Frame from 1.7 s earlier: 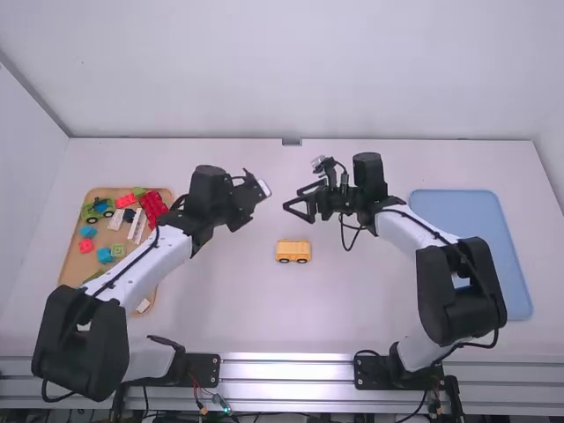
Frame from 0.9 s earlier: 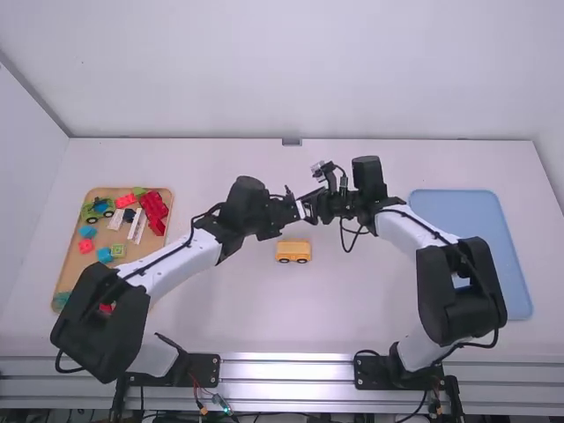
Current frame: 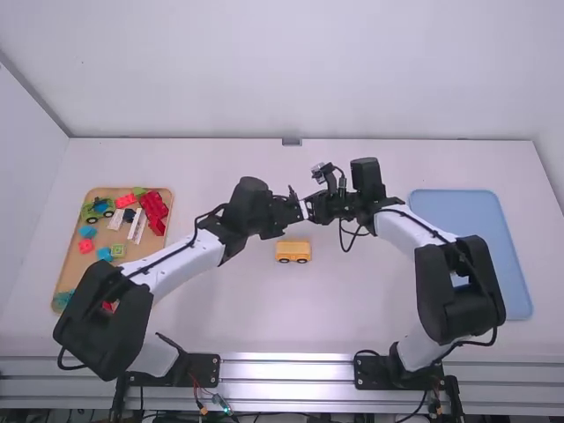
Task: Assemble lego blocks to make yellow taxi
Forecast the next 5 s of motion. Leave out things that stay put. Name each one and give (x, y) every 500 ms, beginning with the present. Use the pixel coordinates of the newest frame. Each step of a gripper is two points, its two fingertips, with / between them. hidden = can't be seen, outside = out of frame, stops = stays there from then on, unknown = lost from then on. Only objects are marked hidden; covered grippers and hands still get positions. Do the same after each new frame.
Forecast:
yellow lego roof block: hidden hidden (293, 214) (291, 218) (292, 217) (293, 216) (292, 216) (278, 227) (261, 243) (256, 249) (253, 250)
robot's left gripper: (289, 204)/(291, 211) (283, 196)/(295, 231) (284, 192)/(288, 229) (289, 203)/(290, 234) (289, 208)/(290, 229) (290, 211)/(291, 229) (290, 215)/(291, 225) (277, 218)/(278, 228) (255, 243)/(256, 253) (249, 246)/(249, 255) (246, 245)/(246, 254)
robot's right gripper: (291, 208)/(295, 206) (290, 210)/(294, 206) (297, 216)/(299, 209) (293, 223)/(292, 214) (294, 222)/(293, 213) (293, 222)/(292, 213) (293, 222)/(292, 211) (305, 227)/(308, 194) (321, 208)/(340, 184) (321, 213)/(342, 190) (313, 219)/(332, 194)

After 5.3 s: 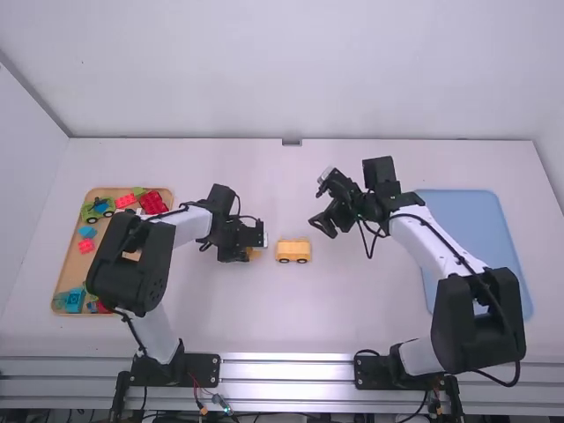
yellow lego roof block: (251, 251) (249, 248) (249, 248) (250, 246) (250, 245) (250, 244) (251, 246) (251, 246) (253, 246) (255, 245) (255, 240)
robot's left gripper: (248, 246)/(247, 259) (252, 236)/(250, 268) (242, 224)/(245, 256) (248, 232)/(248, 264) (249, 240)/(247, 260) (249, 240)/(249, 250) (249, 239)/(249, 255) (250, 237)/(249, 254) (251, 240)/(251, 255) (255, 241)/(255, 250) (252, 236)/(253, 245)

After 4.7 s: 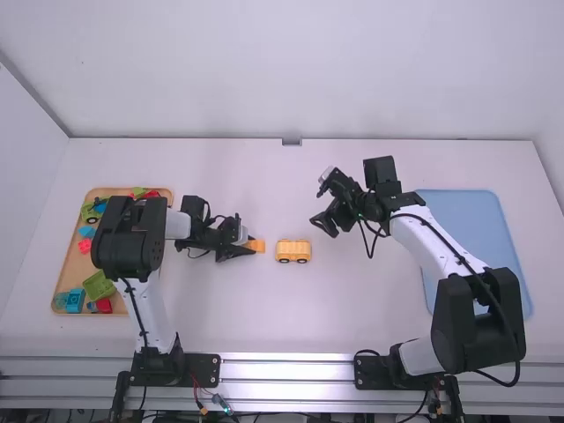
yellow lego roof block: (255, 246) (255, 236) (276, 241) (285, 242) (286, 242) (285, 243) (285, 243) (285, 243) (288, 244) (291, 245) (294, 247)
robot's left gripper: (255, 241)/(255, 250) (253, 230)/(254, 239) (277, 237)/(276, 247) (288, 237)/(288, 247) (286, 239)/(286, 248) (286, 239)/(287, 248) (286, 239)/(287, 248) (287, 239)/(287, 248) (290, 239)/(290, 248) (292, 241)/(293, 250) (295, 242)/(295, 251)
robot's right gripper: (312, 220)/(331, 194) (306, 241)/(317, 208) (303, 264)/(310, 230) (298, 261)/(300, 229) (293, 266)/(295, 235) (292, 262)/(294, 236) (293, 263)/(295, 236) (295, 261)/(296, 236) (294, 260)/(295, 240) stops

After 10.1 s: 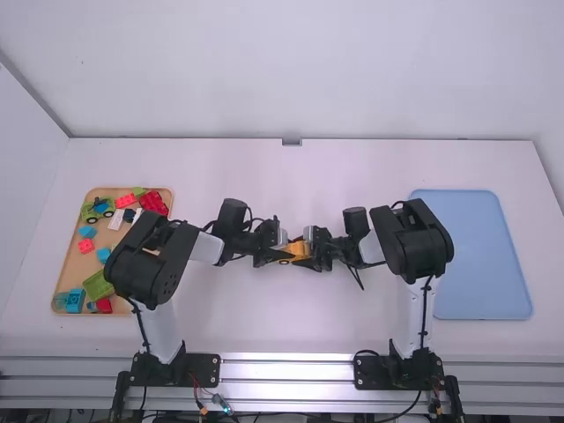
yellow lego roof block: (293, 249) (293, 247) (295, 247) (297, 246) (299, 246) (299, 246) (294, 248) (294, 248) (294, 247) (338, 217) (425, 209)
yellow wheeled taxi body: (293, 252) (293, 252) (295, 252) (297, 252) (299, 251) (299, 251) (294, 252) (294, 252) (294, 252) (337, 222) (422, 213)
robot's left gripper: (294, 245)/(294, 254) (294, 243)/(294, 252) (294, 244)/(294, 253) (297, 243)/(297, 252) (300, 243)/(300, 252) (300, 243)/(301, 252) (295, 244)/(296, 255) (295, 243)/(296, 256) (272, 218)/(277, 250) (210, 185)/(231, 207) (207, 175)/(229, 197)
robot's right gripper: (293, 261)/(294, 242) (293, 261)/(294, 242) (293, 262)/(294, 243) (295, 261)/(296, 242) (297, 260)/(298, 241) (297, 260)/(298, 241) (294, 262)/(295, 243) (294, 262)/(295, 243) (294, 262)/(295, 243) (318, 230)/(326, 215) (430, 216)/(452, 214)

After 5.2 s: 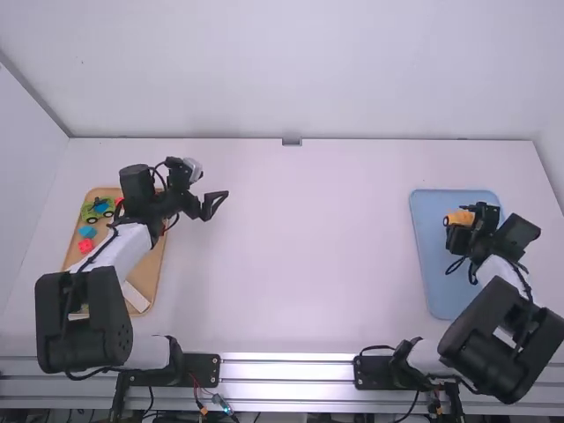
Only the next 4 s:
yellow lego roof block: (464, 217) (461, 237) (459, 257) (457, 269) hidden hidden (458, 268) stops
yellow wheeled taxi body: (460, 220) (457, 239) (455, 258) (453, 269) hidden hidden (453, 269) stops
robot's left gripper: (204, 173)/(228, 193) (185, 179)/(214, 185) (190, 189)/(221, 194) (195, 159)/(230, 168) (175, 146)/(210, 151) (161, 155)/(187, 157) (169, 199)/(180, 200) (180, 232)/(180, 232) (184, 246)/(184, 246)
robot's right gripper: (450, 227)/(472, 229) (450, 238)/(473, 244) (444, 239)/(479, 252) (434, 211)/(477, 217) (420, 201)/(461, 202) (397, 226)/(420, 226) (398, 245)/(407, 246) (405, 243)/(405, 243) (405, 243)/(405, 243)

